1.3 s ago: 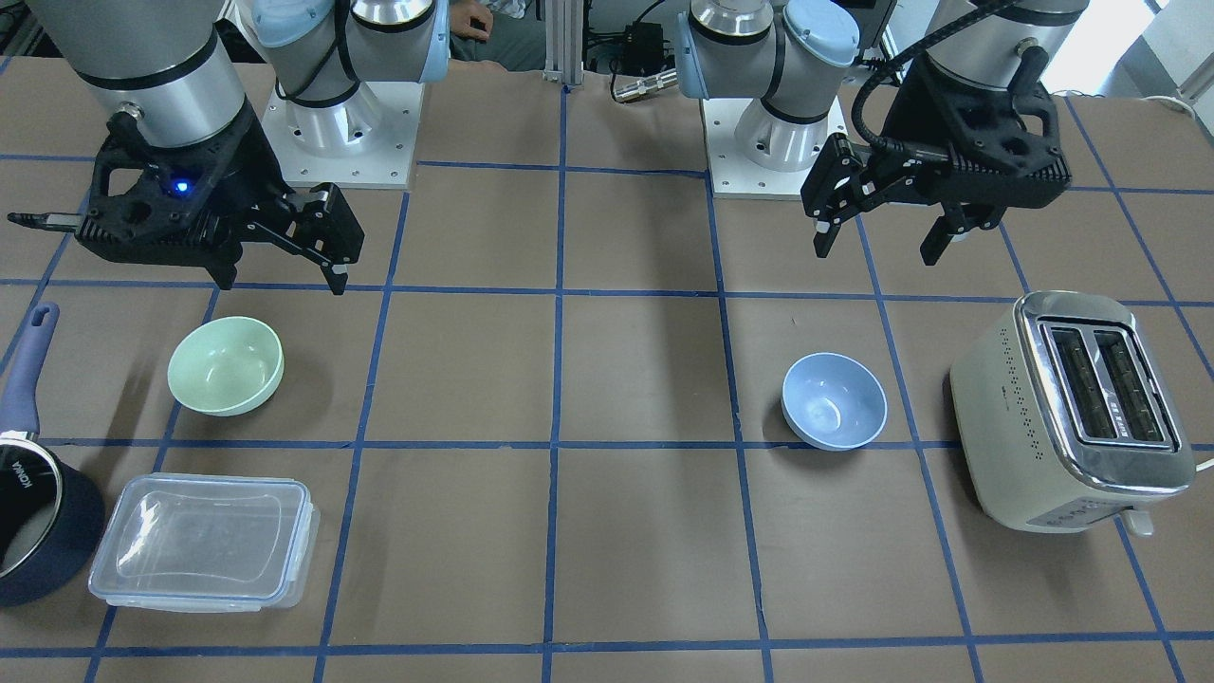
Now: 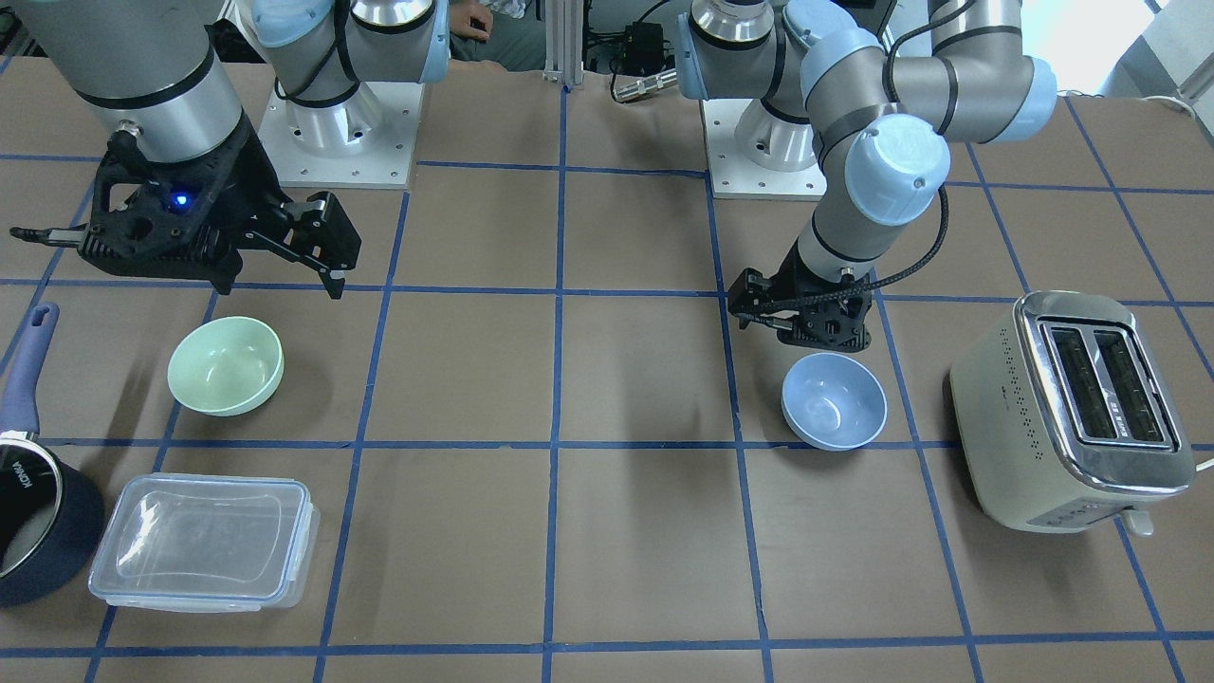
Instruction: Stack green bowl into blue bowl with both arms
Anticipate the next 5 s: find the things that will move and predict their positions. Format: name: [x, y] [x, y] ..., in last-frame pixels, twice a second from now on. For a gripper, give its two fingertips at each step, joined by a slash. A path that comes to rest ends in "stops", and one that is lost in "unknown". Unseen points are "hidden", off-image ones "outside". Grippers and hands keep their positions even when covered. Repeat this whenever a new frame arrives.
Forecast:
blue bowl: [835, 402] [835, 402] [835, 402] [765, 399] [691, 395] [609, 398] [557, 402] stops
robot's left gripper: [813, 333]/[746, 325] [817, 370]/[754, 365] [801, 383]/[759, 379] [779, 393]/[776, 393] [648, 392]/[644, 392] [538, 394]/[534, 394] [525, 395]/[496, 394] [682, 392]/[606, 388] [840, 317]/[752, 307] [869, 280]/[777, 272] [878, 260]/[785, 254]
robot's right gripper: [335, 290]/[235, 286] [336, 291]/[235, 287] [336, 291]/[236, 287] [336, 291]/[236, 287] [336, 291]/[236, 286] [335, 290]/[235, 286] [319, 294]/[220, 289] [260, 318]/[165, 320] [222, 341]/[142, 345] [207, 348]/[138, 348] [213, 354]/[164, 354]

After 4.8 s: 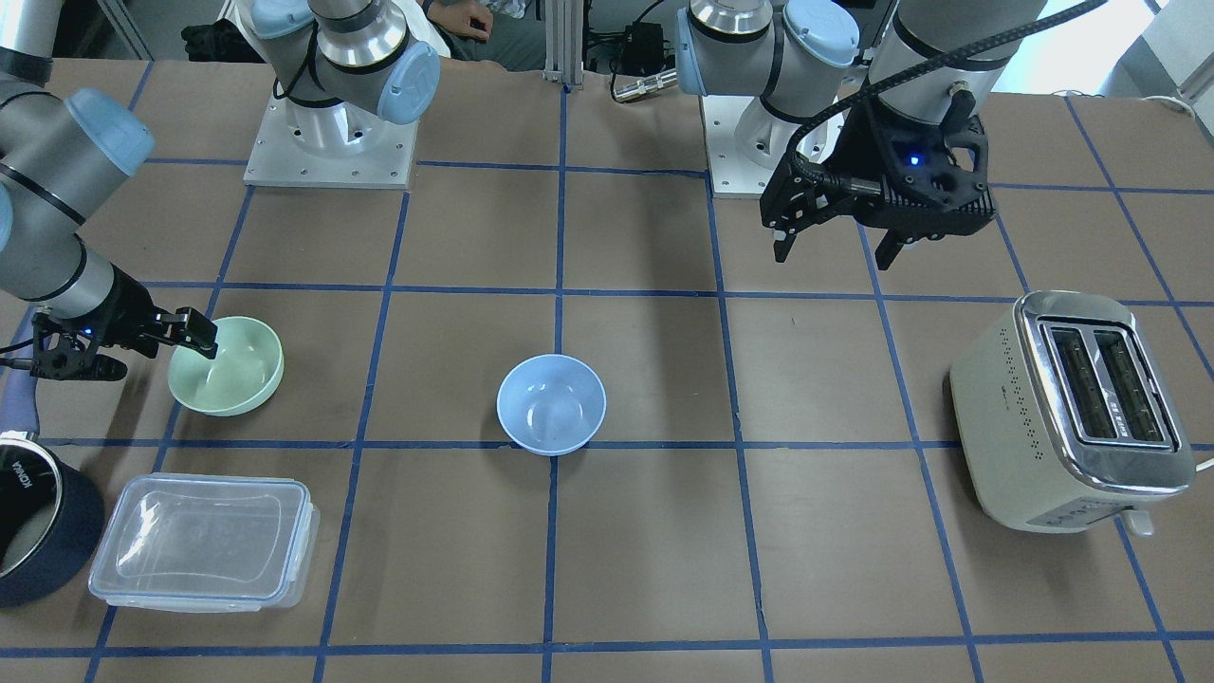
green bowl: [226, 366] [246, 364] [274, 362] [353, 361] [523, 364] [544, 378] [548, 393] stops
robot's right gripper: [214, 353]/[156, 352] [192, 358]/[182, 357] [186, 360]/[182, 360] [332, 357]/[329, 357] [488, 358]/[485, 358] [497, 381]/[494, 380] [496, 386]/[493, 386] [505, 386]/[461, 384] [458, 313]/[385, 309] [415, 242]/[331, 239] [320, 248]/[229, 242]

